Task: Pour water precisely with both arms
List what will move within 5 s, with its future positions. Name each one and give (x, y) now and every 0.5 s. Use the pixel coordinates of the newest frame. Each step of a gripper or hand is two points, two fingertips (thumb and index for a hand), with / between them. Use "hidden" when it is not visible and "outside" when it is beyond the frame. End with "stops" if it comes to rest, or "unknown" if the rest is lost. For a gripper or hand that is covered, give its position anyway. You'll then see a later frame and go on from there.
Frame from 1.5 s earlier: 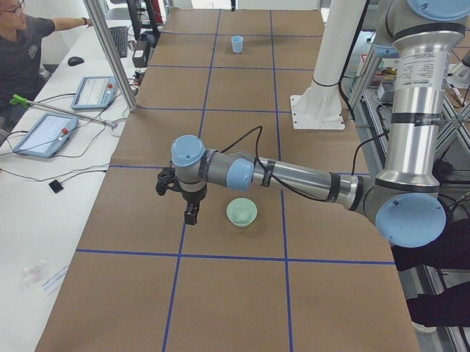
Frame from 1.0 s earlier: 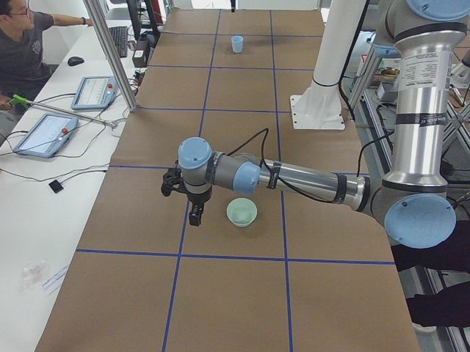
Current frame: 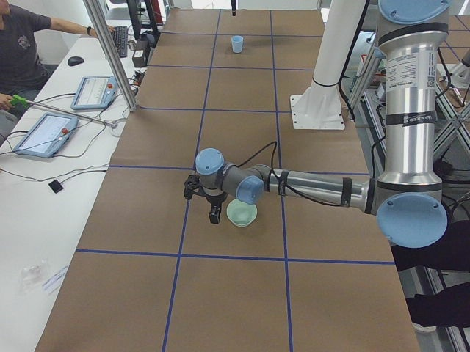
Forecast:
light green bowl: (242, 212) (242, 212) (242, 212) (242, 212) hidden hidden (231, 107) stops
hand on the left: (13, 98)/(14, 104) (13, 98)/(14, 104) (14, 98)/(15, 104) (24, 93)/(31, 96) (22, 103)/(27, 108) (21, 107)/(25, 113) (20, 110)/(24, 116) stops
hand on the right: (109, 33)/(115, 29) (113, 33)/(119, 30) (113, 35)/(120, 32) (58, 49)/(64, 47) (53, 65)/(58, 64) (52, 67)/(57, 67) stops
robot's left gripper: (218, 221)/(223, 200) (225, 230)/(231, 210) (230, 232)/(236, 212) (234, 229)/(236, 220) (230, 204)/(230, 203) (220, 152)/(220, 152) (230, 120)/(230, 120) (234, 113)/(234, 112) (234, 112)/(234, 112) (233, 112)/(233, 105) (226, 108)/(226, 94)
robot's right gripper: (235, 16)/(234, 10) (236, 20)/(235, 14) (237, 20)/(236, 14) (237, 20)/(236, 14) (236, 20)/(235, 14) (237, 20)/(235, 14) (236, 20)/(235, 14) (236, 20)/(235, 14) (236, 21)/(234, 15) (236, 23)/(233, 18) (236, 30)/(231, 25)

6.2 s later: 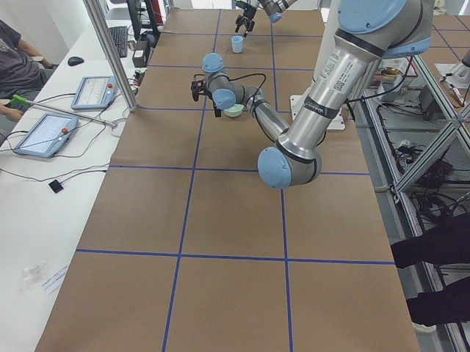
light blue cup: (237, 44) (237, 44) (237, 44) (237, 44) (237, 44) (235, 45) (228, 48) (221, 52) (222, 60) (232, 73) (235, 80)
hand on the left: (20, 111)/(23, 117) (20, 111)/(23, 117) (20, 111)/(23, 117) (20, 111)/(23, 117) (20, 111)/(23, 117) (20, 110)/(24, 116) (21, 106)/(25, 112) (21, 102)/(26, 109) stops
robot's left gripper: (218, 116)/(217, 101) (218, 115)/(217, 100) (219, 115)/(218, 99) (219, 116)/(218, 100) (219, 118)/(218, 102) (219, 117)/(218, 102) (218, 117)/(217, 101) (210, 136)/(210, 119) (208, 154)/(210, 136) (205, 164)/(207, 146) (203, 171)/(205, 153)
robot's right gripper: (244, 37)/(237, 32) (245, 41)/(237, 36) (244, 42)/(237, 38) (244, 45)/(236, 40) (242, 47)/(235, 41) (241, 47)/(235, 42) (240, 48)/(234, 44) (226, 55)/(221, 51) (220, 63)/(215, 58) (234, 79)/(228, 72) (242, 87)/(235, 78)

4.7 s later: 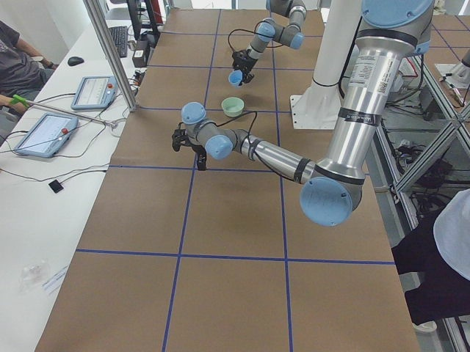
light blue cup: (236, 78) (234, 81) (233, 84) (234, 87) (234, 89) (235, 89) (235, 89) (234, 88) (233, 87) (224, 71) (222, 57)
robot's right gripper: (239, 84)/(233, 76) (241, 88)/(234, 79) (237, 88)/(229, 79) (236, 91)/(228, 82) (240, 90)/(232, 82) (238, 90)/(230, 83) (238, 89)/(230, 82) (238, 89)/(230, 82) (237, 88)/(229, 80) (232, 79)/(225, 68) (219, 62)/(214, 53)

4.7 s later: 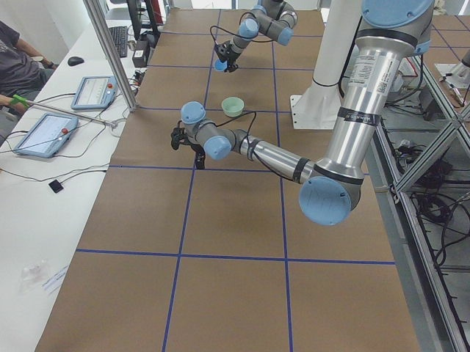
light blue cup: (221, 65) (222, 52) (223, 40) (224, 32) (225, 36) (226, 39) (227, 43) stops
robot's right gripper: (227, 72)/(222, 61) (216, 53)/(213, 46) (219, 39)/(219, 33) (225, 34)/(225, 30) (226, 37)/(226, 33) (227, 42)/(227, 38) stops

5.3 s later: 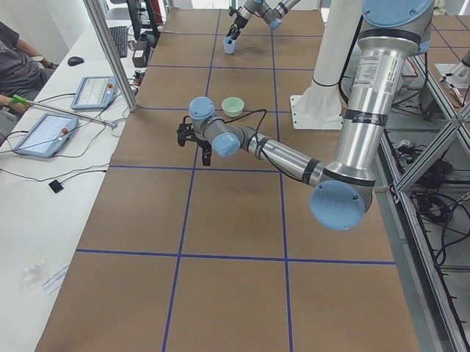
light green bowl: (233, 107) (233, 107) (233, 107) (233, 107) (233, 107) (233, 107) (233, 107) (229, 112) (225, 118) (223, 157) (222, 195)
robot's left gripper: (208, 164)/(210, 146) (207, 161)/(208, 142) (214, 142)/(213, 125) (223, 120)/(223, 106) (230, 115)/(229, 103) (232, 118)/(231, 106) (233, 115)/(233, 112) (231, 109)/(231, 109) (225, 123)/(225, 123) (223, 167)/(223, 166) (219, 204)/(219, 204)
robot's right gripper: (229, 44)/(227, 38) (228, 34)/(226, 29) (223, 19)/(221, 14) (221, 8)/(220, 4) (226, 7)/(223, 2) (230, 8)/(226, 4) stops

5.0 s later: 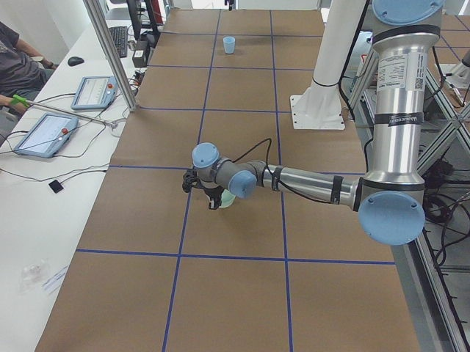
light green bowl: (222, 195) (222, 202) (222, 208) stops
robot's left gripper: (219, 203)/(219, 203) (219, 210)/(219, 210) (219, 215)/(220, 210) (208, 203)/(214, 183) (199, 220)/(207, 197) (208, 236)/(212, 210) (213, 245)/(216, 219) (217, 249)/(218, 223) stops
robot's right gripper: (231, 11)/(227, 6) (232, 10)/(228, 5) (232, 9)/(227, 5) (231, 7)/(227, 3) (231, 7)/(227, 2) (230, 1)/outside (232, 1)/outside (232, 2)/outside (232, 3)/outside stops

